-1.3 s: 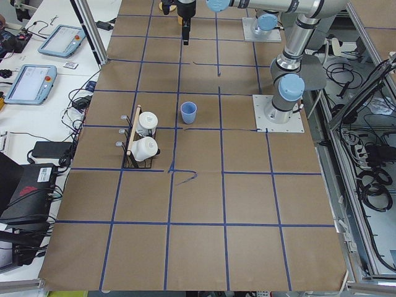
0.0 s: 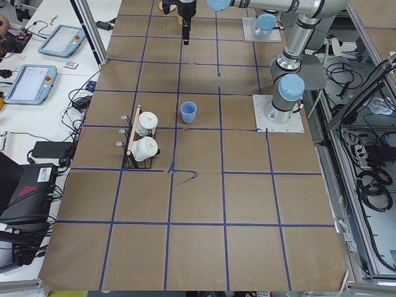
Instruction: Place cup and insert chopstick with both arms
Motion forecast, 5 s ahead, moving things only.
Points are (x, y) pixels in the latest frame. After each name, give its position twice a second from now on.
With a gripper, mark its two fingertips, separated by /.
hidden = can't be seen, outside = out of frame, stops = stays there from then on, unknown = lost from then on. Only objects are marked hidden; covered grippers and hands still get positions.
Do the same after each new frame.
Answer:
light blue cup: (189, 113) (189, 113) (189, 113) (189, 113) (189, 113) (189, 113) (189, 113) (190, 112) (189, 99) (187, 83) (185, 66)
left gripper: (186, 45)/(186, 43) (186, 45)/(186, 44) (187, 46)/(187, 44) (187, 51)/(187, 49) (190, 75)/(189, 72) (191, 101)/(191, 97) (190, 107)/(190, 103) (191, 105)/(191, 103) (190, 92)/(190, 90) (188, 75)/(188, 73) (186, 58)/(186, 56)

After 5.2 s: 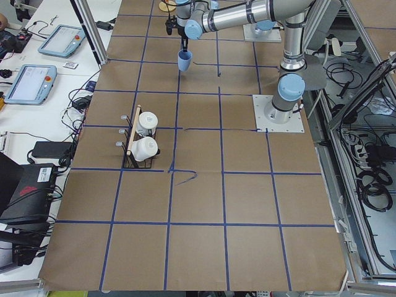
light blue cup: (184, 61) (188, 58) (191, 55) stops
pink chopstick: hidden hidden hidden hidden hidden hidden (195, 34) (193, 39) (195, 42) stops
left gripper: (185, 53)/(185, 51) (183, 53)/(183, 50) (180, 52)/(180, 49) (180, 51)/(180, 48) (182, 48)/(182, 45) (183, 45)/(183, 42) (185, 43)/(185, 41) stops
right gripper: outside outside outside outside outside outside (203, 21)/(203, 19) (201, 26)/(201, 24) (200, 29)/(200, 27) (200, 30)/(199, 27) outside

